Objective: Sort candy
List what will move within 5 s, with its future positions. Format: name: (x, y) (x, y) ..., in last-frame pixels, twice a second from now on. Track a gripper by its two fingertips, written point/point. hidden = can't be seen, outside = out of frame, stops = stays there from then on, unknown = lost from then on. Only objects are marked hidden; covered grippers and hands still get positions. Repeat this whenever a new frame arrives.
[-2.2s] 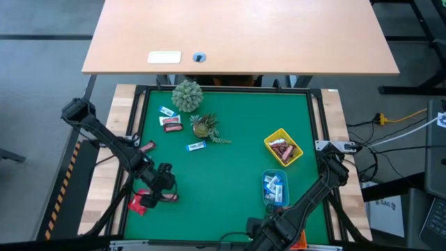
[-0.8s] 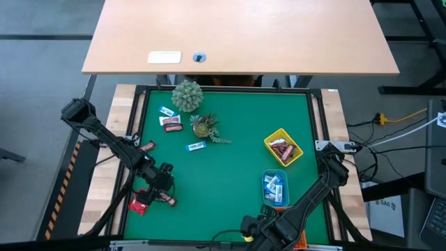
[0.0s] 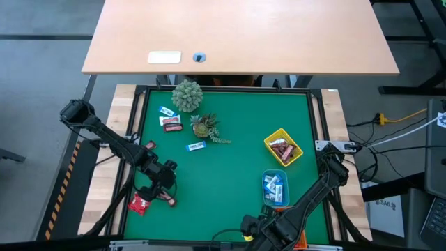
brown candy bar: (167, 198) (167, 198) (167, 199) (174, 197) (185, 195) (193, 186) (193, 186) (193, 186) hidden (195, 190) (203, 186)
robot's left gripper: (171, 186)/(164, 194) (167, 190)/(160, 199) (166, 191)/(159, 200) (167, 192)/(163, 198) (180, 192)/(178, 198) (194, 185)/(193, 191) (194, 185)/(193, 191) (195, 185)/(193, 190) (191, 186)/(190, 191) (178, 179)/(176, 184) (180, 173)/(179, 178)
robot's right gripper: (253, 241)/(256, 230) (253, 241)/(256, 230) (253, 241)/(256, 229) (241, 224)/(243, 213) (226, 205)/(225, 194) (218, 197)/(217, 186) (210, 195)/(210, 184) (199, 189)/(200, 179) (202, 190)/(202, 180) (201, 189)/(201, 179) (200, 193)/(200, 184)

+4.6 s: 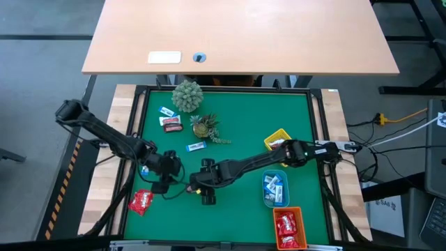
brown candy bar: (195, 190) (205, 185) (215, 181) (224, 177) hidden hidden hidden hidden hidden hidden hidden
robot's left gripper: (178, 178)/(177, 183) (181, 173)/(180, 178) (181, 173)/(180, 178) (181, 173)/(180, 178) (181, 173)/(180, 178) (182, 171)/(182, 176) (183, 168)/(183, 173) (187, 145)/(190, 155) (191, 140)/(195, 149) (194, 141)/(198, 150) (195, 145)/(198, 151)
robot's right gripper: (201, 188)/(201, 179) (200, 192)/(200, 185) (204, 191)/(204, 188) (236, 174)/(236, 170) (268, 159)/(268, 156) (289, 150)/(290, 146) (288, 154)/(291, 143) (288, 155)/(291, 142) (288, 155)/(291, 142) (285, 156)/(289, 142) (285, 163)/(289, 149)

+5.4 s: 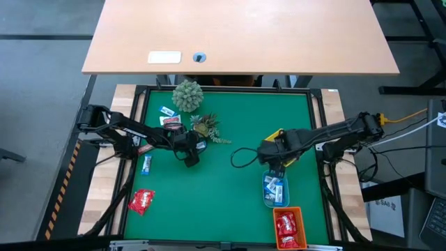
blue and white candy bar: (197, 146) (198, 147) (203, 158) (211, 170) (214, 178) (214, 180) (214, 180) (217, 182) (222, 183) hidden hidden
robot's left gripper: (196, 146)/(198, 151) (198, 148)/(200, 153) (202, 156)/(203, 161) (212, 168)/(212, 173) (218, 178)/(216, 183) (218, 180)/(215, 184) (218, 180)/(215, 184) (218, 179)/(215, 184) (217, 181)/(213, 189) (212, 187)/(209, 195) (197, 206)/(193, 213)
robot's right gripper: (274, 164)/(277, 150) (246, 169)/(250, 155) (242, 170)/(245, 155) (234, 181)/(232, 164) (224, 187)/(220, 172) (222, 188)/(218, 173) (221, 184)/(219, 178) (220, 181)/(220, 180) (232, 181)/(232, 180) (271, 191)/(271, 189) (279, 190)/(278, 188)

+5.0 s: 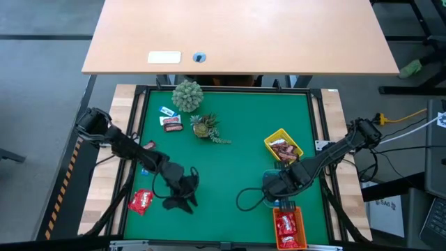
red candy packet: (143, 199) (143, 199) (143, 199) (143, 199) (143, 199) (143, 199) (143, 199) (143, 199) hidden hidden (196, 198)
robot's left gripper: (197, 206)/(193, 213) (168, 222)/(168, 227) (154, 228)/(154, 233) (147, 190)/(150, 196) (146, 187)/(149, 194) (143, 192)/(145, 201) (144, 192)/(146, 201) (145, 195)/(146, 197) (149, 201)/(149, 201) (166, 201)/(166, 201) (205, 197)/(205, 197)
robot's right gripper: (279, 190)/(278, 188) (278, 194)/(278, 185) (278, 194)/(278, 185) (278, 195)/(277, 185) (275, 196)/(275, 187) (275, 196)/(275, 187) (275, 196)/(275, 187) (275, 196)/(275, 187) (275, 197)/(274, 187) (256, 195)/(255, 185) (234, 204)/(230, 193)

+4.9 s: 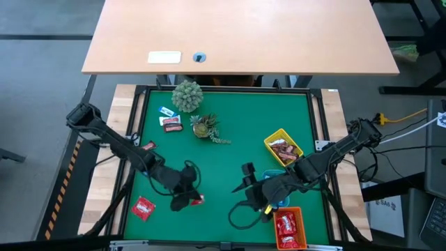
red candy packet: (195, 199) (201, 194) (208, 189) (214, 185) (219, 188) (224, 191) (253, 206) (278, 217) hidden hidden hidden
robot's left gripper: (199, 199)/(199, 199) (216, 185)/(216, 185) (216, 184)/(216, 184) (216, 184)/(216, 184) (216, 184)/(216, 184) (217, 183)/(216, 187) (218, 187)/(217, 193) (215, 194)/(213, 200) (209, 202)/(207, 208) (203, 209)/(201, 214) (203, 209)/(201, 214)
robot's right gripper: (236, 203)/(232, 192) (220, 198)/(217, 187) (214, 184)/(211, 173) (216, 189)/(212, 179) (215, 184)/(214, 184) (217, 186)/(216, 186) (258, 205)/(258, 205) (285, 220)/(285, 219) (292, 221)/(292, 215) (290, 226)/(288, 215) (287, 228)/(287, 217)

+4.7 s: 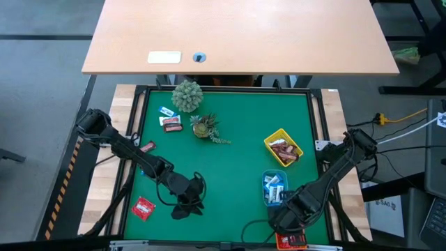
robot's left gripper: (203, 209)/(201, 214) (203, 209)/(201, 214) (203, 208)/(202, 214) (203, 208)/(201, 213) (204, 207)/(202, 212) (204, 207)/(202, 212) (204, 207)/(202, 212) (204, 206)/(202, 212) (177, 214)/(176, 219) (149, 207)/(149, 213) (151, 199)/(150, 205)
robot's right gripper: (289, 231)/(287, 220) (285, 229)/(287, 218) (286, 226)/(288, 215) (284, 227)/(283, 216) (272, 220)/(271, 210) (285, 231)/(283, 220) (287, 237)/(285, 226) (285, 241)/(282, 221) (283, 228)/(281, 209) stops

